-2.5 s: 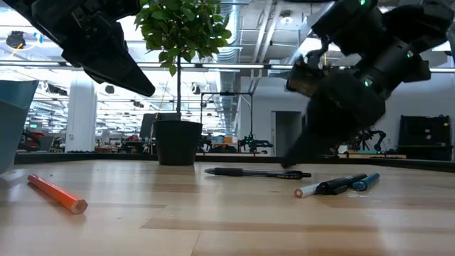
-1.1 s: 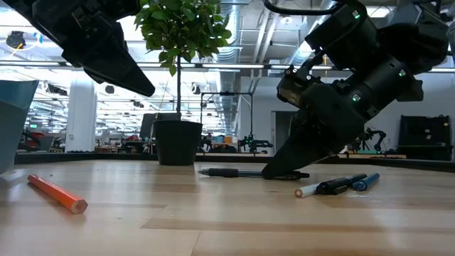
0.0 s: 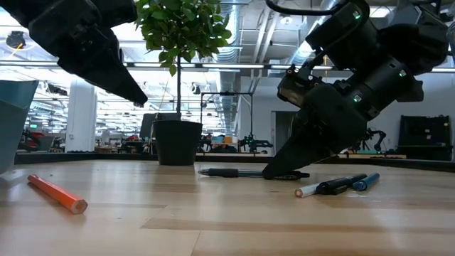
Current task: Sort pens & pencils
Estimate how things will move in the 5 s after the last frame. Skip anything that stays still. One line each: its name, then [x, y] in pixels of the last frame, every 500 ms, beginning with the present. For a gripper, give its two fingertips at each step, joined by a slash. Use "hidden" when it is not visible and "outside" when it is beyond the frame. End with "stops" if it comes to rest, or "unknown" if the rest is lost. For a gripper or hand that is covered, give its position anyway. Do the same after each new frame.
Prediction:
black click pen with clear barrel: [254, 174] [255, 149] [256, 119] [267, 74] [269, 52] [272, 33] hidden hidden hidden hidden hidden
clear plastic cup: [453, 46] [453, 46] [453, 46] [453, 46] [453, 46] [453, 46] [453, 46] [453, 46] [453, 46] [452, 55] [450, 70]
robot's left gripper: [145, 101]/[145, 101] [144, 102]/[144, 102] [143, 103]/[143, 103] [143, 104]/[142, 103] [143, 104]/[142, 103] [143, 104]/[142, 103] [139, 107]/[138, 106] [136, 108]/[135, 108] [141, 102]/[141, 101] stops
robot's right gripper: [270, 178]/[270, 178] [270, 167]/[270, 167] [268, 118]/[267, 119] [276, 74]/[276, 76] [281, 52]/[280, 56] [287, 27]/[286, 31] outside outside outside outside outside

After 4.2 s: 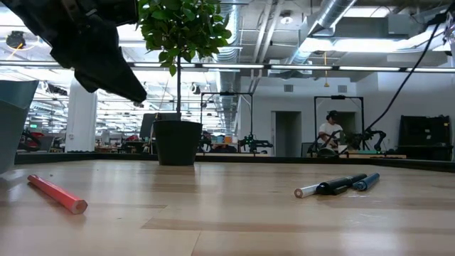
clear plastic cup: [453, 46] [451, 61] [449, 76] [448, 82] stops
robot's left gripper: [144, 99]/[144, 97] [143, 100]/[143, 98] [141, 100]/[141, 99] [141, 101]/[140, 99] [151, 95]/[151, 93] [162, 101]/[163, 100] [170, 108]/[171, 107] [172, 105]/[173, 103] stops
robot's right gripper: outside outside outside outside outside/[453, 60] [404, 117]/[397, 120] [386, 143]/[379, 142] [385, 147]/[375, 145] [385, 148]/[374, 146] [382, 144]/[369, 142] [383, 159]/[368, 157]

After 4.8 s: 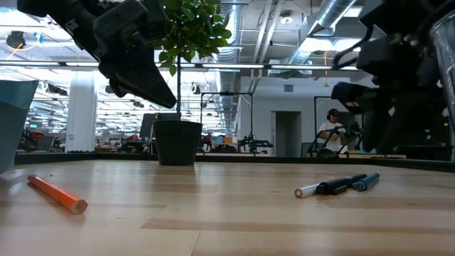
blue pen: [367, 181] [367, 181] [367, 181] [367, 181] [368, 181] [368, 181] [355, 179] [348, 178] [347, 178] [345, 178] [343, 178]
solid black pen: [341, 184] [341, 184] [341, 184] [341, 184] [341, 184] [341, 184] [314, 180] [300, 178] [299, 177] [293, 176] [291, 176]
white pencil: [323, 187] [323, 187] [323, 187] [323, 187] [323, 187] [323, 187] [287, 180] [268, 176] stops
robot's right gripper: [379, 152]/[365, 149] [380, 166]/[366, 164] [384, 166]/[369, 165] [379, 169]/[365, 167] [384, 170]/[370, 169] [384, 168]/[370, 167] [385, 180]/[370, 178] [379, 185]/[364, 183] [379, 185]/[365, 184] [374, 185]/[369, 184] [372, 183]/[367, 182]

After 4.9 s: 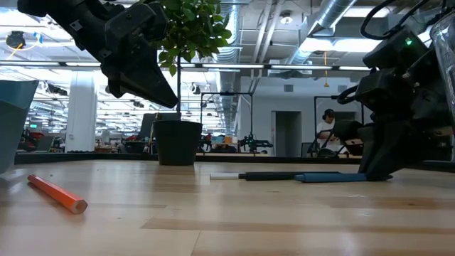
blue pen: [343, 178] [343, 178] [343, 178] [340, 173] [335, 165] [326, 145] [316, 55] hidden hidden hidden hidden
robot's right gripper: [372, 183]/[367, 182] [372, 182]/[366, 182] [370, 180]/[365, 180] [369, 179]/[364, 178] [364, 173]/[359, 173] [348, 150]/[343, 150] [338, 63]/[333, 65] [325, 10]/[321, 13] outside outside outside

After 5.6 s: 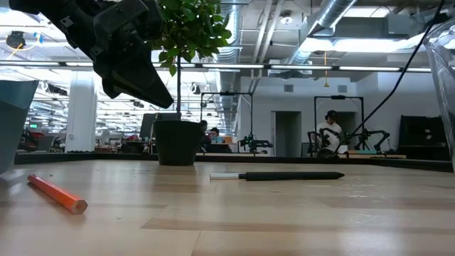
robot's left gripper: [169, 104]/[170, 103] [169, 104]/[170, 103] [171, 101]/[172, 99] [177, 101]/[178, 100] [183, 156]/[184, 156] [214, 127]/[217, 124] [210, 138]/[213, 136] [223, 159]/[227, 159] [220, 167]/[223, 167] [220, 168]/[223, 167] [222, 176]/[225, 176]
robot's right gripper: outside outside [393, 47]/[385, 51] [354, 76]/[350, 77] [339, 81]/[337, 82] [330, 81]/[328, 81] [324, 83]/[323, 82] [323, 83]/[322, 83] [320, 85]/[320, 84] stops

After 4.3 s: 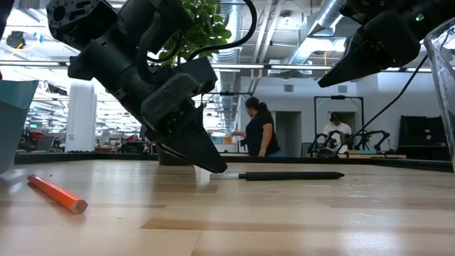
robot's left gripper: [220, 168]/[223, 167] [223, 176]/[226, 176] [219, 180]/[222, 181] [217, 184]/[220, 184] [217, 185]/[219, 185] [218, 184]/[218, 184] [218, 183]/[218, 184] [218, 183]/[218, 184] [223, 178]/[224, 178] [225, 168]/[225, 168] [227, 167]/[227, 167]

